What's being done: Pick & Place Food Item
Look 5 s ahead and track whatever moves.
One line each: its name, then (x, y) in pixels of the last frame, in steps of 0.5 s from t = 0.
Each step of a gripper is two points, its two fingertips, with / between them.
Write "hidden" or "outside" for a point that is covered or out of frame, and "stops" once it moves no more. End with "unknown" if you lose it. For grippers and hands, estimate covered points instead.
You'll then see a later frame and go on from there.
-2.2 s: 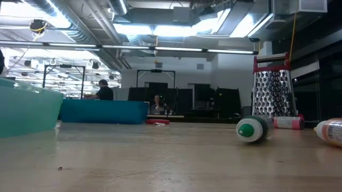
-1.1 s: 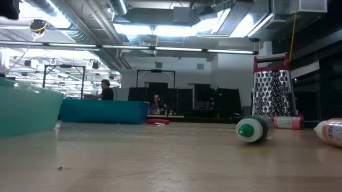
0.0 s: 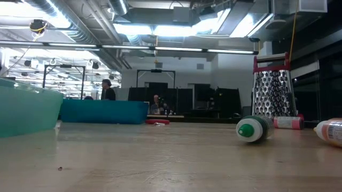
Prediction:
green-capped bottle: (255, 129) (255, 129) (255, 129) (255, 129) (255, 129) (255, 129) (255, 129) (254, 128) (256, 100) hidden hidden
robot's left gripper: outside (187, 15)/outside (201, 60)/(211, 48) (230, 73)/(246, 65) (230, 86)/(257, 73) (230, 113)/(263, 101) (229, 143)/(265, 136) (234, 152)/(252, 149) (250, 113)/(265, 107) outside outside

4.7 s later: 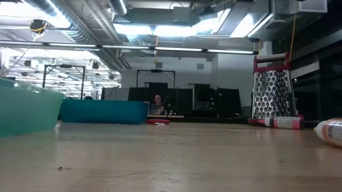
robot's left gripper: outside outside outside outside outside outside outside (177, 23)/(184, 9) (173, 23)/(181, 10) (174, 22)/(181, 9) (174, 18)/(181, 2)
robot's right gripper: outside outside outside outside outside outside outside outside (298, 64)/(305, 68) (295, 94)/(303, 96) (287, 101)/(294, 101)

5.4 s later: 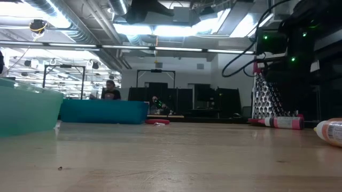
pink bottle: (283, 123) (283, 123) (283, 123) (280, 122) (276, 122) (243, 100) (203, 55) (185, 26) (173, 3) (172, 1) (156, 5)
robot's left gripper: (173, 16)/(181, 0) (173, 15)/outside (173, 15)/outside (173, 15)/outside (173, 18)/(181, 4) (164, 10)/outside (155, 14)/(162, 4) (159, 15)/(167, 5) (167, 11)/outside outside (174, 0)/outside
robot's right gripper: (285, 112)/(293, 110) (276, 115)/(288, 113) (280, 125)/(290, 122) (279, 131)/(288, 129) (278, 129)/(282, 129) (247, 107)/(251, 110) (193, 54)/(196, 61) (175, 16)/(177, 24) outside/(171, 8) outside/(170, 3) outside/(170, 3)

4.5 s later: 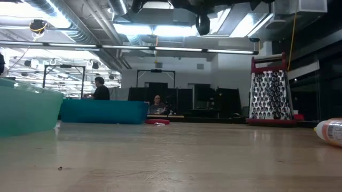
pink bottle: (172, 1) (156, 5) (140, 9) hidden hidden hidden hidden hidden hidden hidden hidden
robot's left gripper: outside (174, 0)/outside (163, 7)/outside (83, 26)/(84, 18) outside outside outside outside outside outside outside
robot's right gripper: outside/(170, 3) outside/(170, 3) (174, 11)/(178, 30) (187, 40)/(194, 57) (186, 41)/(194, 57) (186, 41)/(194, 57) (186, 40)/(194, 57) (181, 31)/(188, 49) outside/(246, 25) (302, 72)/(329, 86) (307, 119)/outside

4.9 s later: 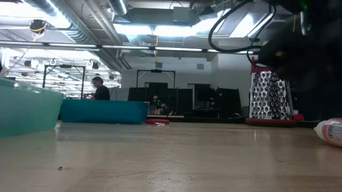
orange bottle: (337, 132) (339, 133) (332, 132) (280, 119) (213, 88) (188, 53) (163, 19) (157, 9) (155, 6) (109, 15) (25, 32)
robot's left gripper: outside outside outside outside outside (135, 6)/outside (150, 22)/outside (170, 29)/(177, 6) (171, 15)/(173, 8) (145, 21)/(147, 13) (8, 50)/(1, 43)
robot's right gripper: (314, 116)/outside (318, 137)/outside (301, 134)/(306, 136) (254, 121)/(258, 124) (193, 81)/(195, 84) (167, 26)/(168, 29) (163, 8)/(164, 11) (163, 7)/(164, 11) (162, 4)/(163, 9) (163, 2)/(166, 17) (163, 2)/(166, 18)

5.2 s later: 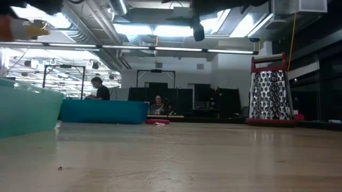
orange bottle: (7, 29) (3, 56) hidden hidden hidden hidden hidden hidden hidden hidden hidden
robot's right gripper: (163, 3)/(166, 19) (163, 4)/(166, 20) (162, 2)/(165, 19) (162, 2)/(165, 19) (162, 2)/(165, 19) outside outside outside outside outside outside/(271, 6)

